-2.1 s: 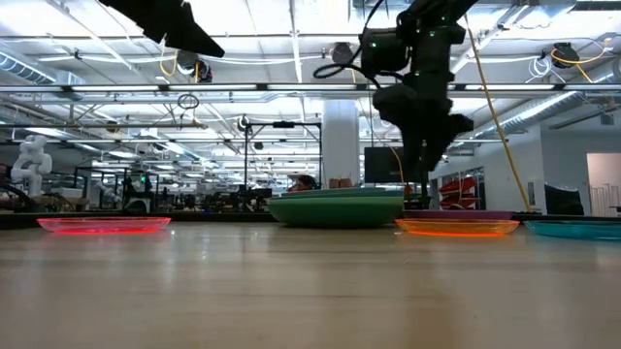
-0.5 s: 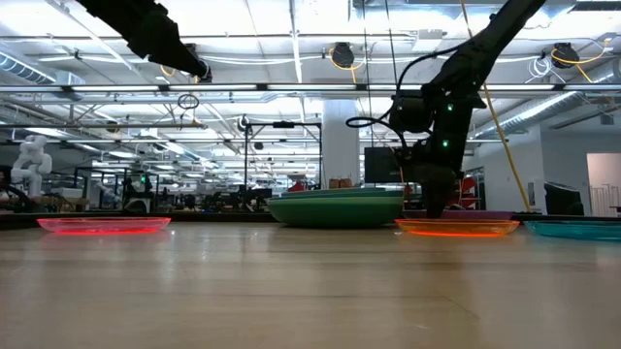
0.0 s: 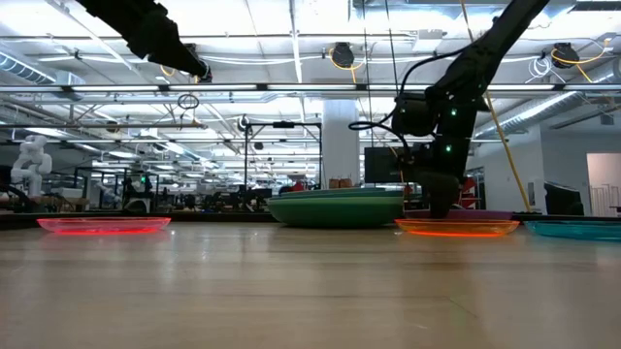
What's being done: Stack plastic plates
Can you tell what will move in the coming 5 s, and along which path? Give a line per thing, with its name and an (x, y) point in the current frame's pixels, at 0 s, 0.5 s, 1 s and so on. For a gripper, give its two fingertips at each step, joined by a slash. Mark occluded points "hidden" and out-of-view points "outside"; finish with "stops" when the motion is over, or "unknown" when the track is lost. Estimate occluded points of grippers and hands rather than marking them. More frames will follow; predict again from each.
purple plastic plate: (458, 216) (451, 192) (411, 149) (357, 165) (340, 189) (339, 194) stops
translucent orange plate: (457, 227) (457, 227) (457, 227) (457, 227) (457, 227) (457, 227) (457, 227) (454, 226) (442, 220) (394, 184) (353, 153)
robot's right gripper: (434, 224)/(435, 222) (434, 189)/(434, 188) (399, 140)/(399, 140) (347, 155)/(347, 155) (336, 164)/(337, 162) (378, 132)/(383, 139) (435, 191)/(441, 193) (437, 232)/(442, 229) (431, 230)/(431, 229) (393, 171)/(393, 171) (347, 119)/(347, 119)

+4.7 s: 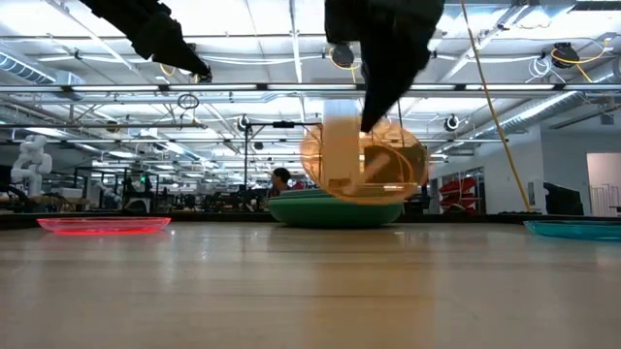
translucent orange plate: (365, 161) (344, 147) (347, 167) (341, 193) stops
translucent blue plate: (589, 230) (589, 230) (589, 230) (589, 230) (589, 230) (589, 230) (591, 230) (589, 230) (577, 229) (518, 203) (428, 159)
robot's right gripper: (366, 133)/(366, 133) (346, 129)/(346, 129) (348, 154)/(348, 153) (338, 166)/(340, 164) (379, 162)/(385, 163) (439, 165)/(445, 164) (558, 215)/(563, 203) (556, 233)/(565, 222) (543, 230)/(544, 229) (522, 177)/(522, 177) (423, 120)/(423, 120)

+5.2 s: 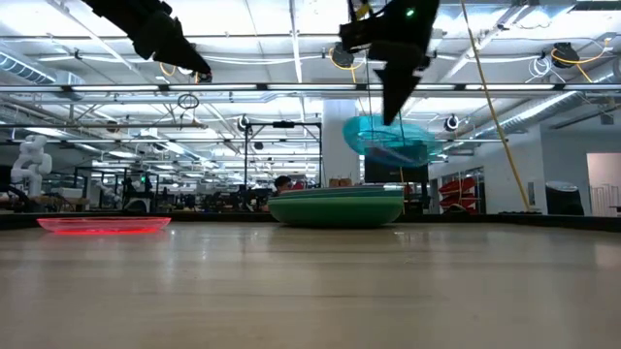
translucent blue plate: (392, 142) (374, 160) (355, 178) (341, 192) stops
translucent pink plate: (104, 225) (104, 225) (104, 225) (104, 225) (104, 225) (104, 225) (104, 225) (104, 225) (110, 216) (142, 199) (235, 141)
robot's left gripper: (208, 66)/(210, 70) (208, 66)/(210, 71) (208, 66)/(210, 71) (207, 66)/(210, 71) (208, 69)/(212, 69) (181, 122)/(188, 117) (135, 215)/(146, 218) (138, 228)/(149, 234) (142, 232)/(144, 233) (165, 192)/(166, 192) (247, 116)/(247, 116)
robot's right gripper: (391, 124)/(391, 124) (345, 141)/(345, 141) (341, 166)/(341, 165) (361, 158)/(362, 152) (399, 136)/(400, 134) (399, 89)/(399, 92) (402, 84)/(401, 86) (404, 86)/(402, 88) (405, 88)/(403, 89) stops

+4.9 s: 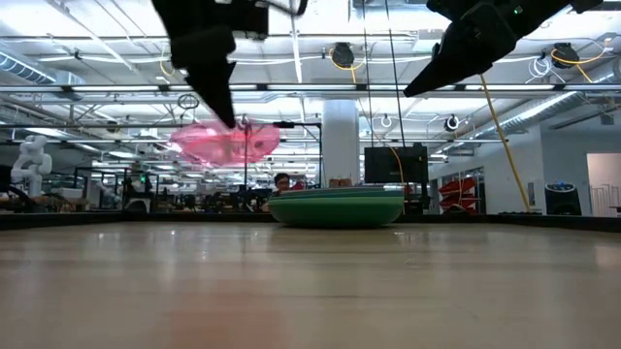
translucent pink plate: (224, 142) (280, 133) (313, 143) (312, 181) (315, 184) (317, 188) (318, 190) (318, 190) (318, 190) (329, 191) (333, 191)
robot's left gripper: (232, 128)/(232, 128) (297, 101)/(297, 101) (321, 140)/(321, 140) (323, 162)/(323, 162) (317, 158)/(319, 159) (277, 135)/(279, 136) (242, 94)/(243, 93) (227, 59)/(229, 58) (222, 73)/(223, 72) stops
robot's right gripper: (407, 91)/(406, 93) (407, 91)/(406, 92) (408, 92)/(406, 93) (407, 91)/(406, 93) (407, 92)/(406, 94) (410, 107)/(410, 109) (357, 121)/(361, 122) (313, 137)/(319, 137) (316, 180)/(321, 179) (333, 198)/(338, 196) (349, 152)/(355, 154)

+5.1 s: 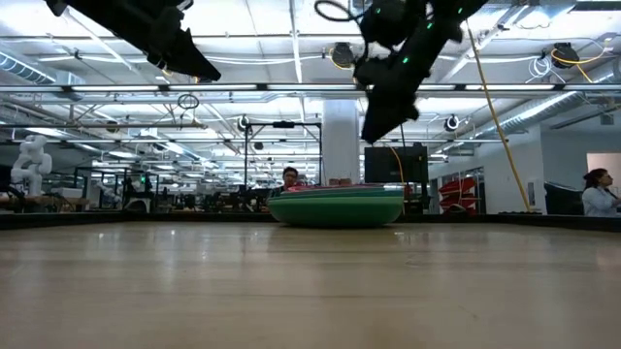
translucent lime green plate: hidden hidden hidden hidden hidden (595, 205) (473, 144) (345, 139) (342, 158) (339, 177) (338, 189)
robot's left gripper: (220, 77)/(221, 76) (219, 78)/(220, 78) (219, 78)/(220, 78) (219, 78)/(220, 78) (219, 78)/(220, 78) (219, 78)/(220, 77) (221, 74)/(222, 73) (223, 71)/(224, 70) (222, 71)/(224, 71) (220, 73)/(221, 71) (182, 51)/(179, 48)
robot's right gripper: (361, 141)/(366, 144) (482, 111)/(493, 122) outside outside outside outside (461, 119)/(461, 119) (347, 134)/(347, 134) (347, 159)/(347, 158) (363, 149)/(362, 152) (396, 116)/(392, 119)

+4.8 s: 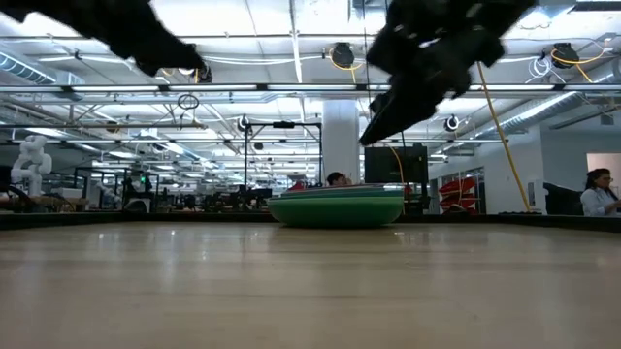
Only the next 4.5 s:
robot's left gripper: (205, 61)/(203, 58) (158, 35)/(155, 31) (138, 46)/(136, 42) (149, 72)/(148, 69) (154, 97)/(154, 94) (154, 92)/(153, 88) stops
robot's right gripper: (363, 141)/(359, 143) (440, 93)/(435, 96) (483, 92)/(478, 94) (487, 102)/(481, 104) stops

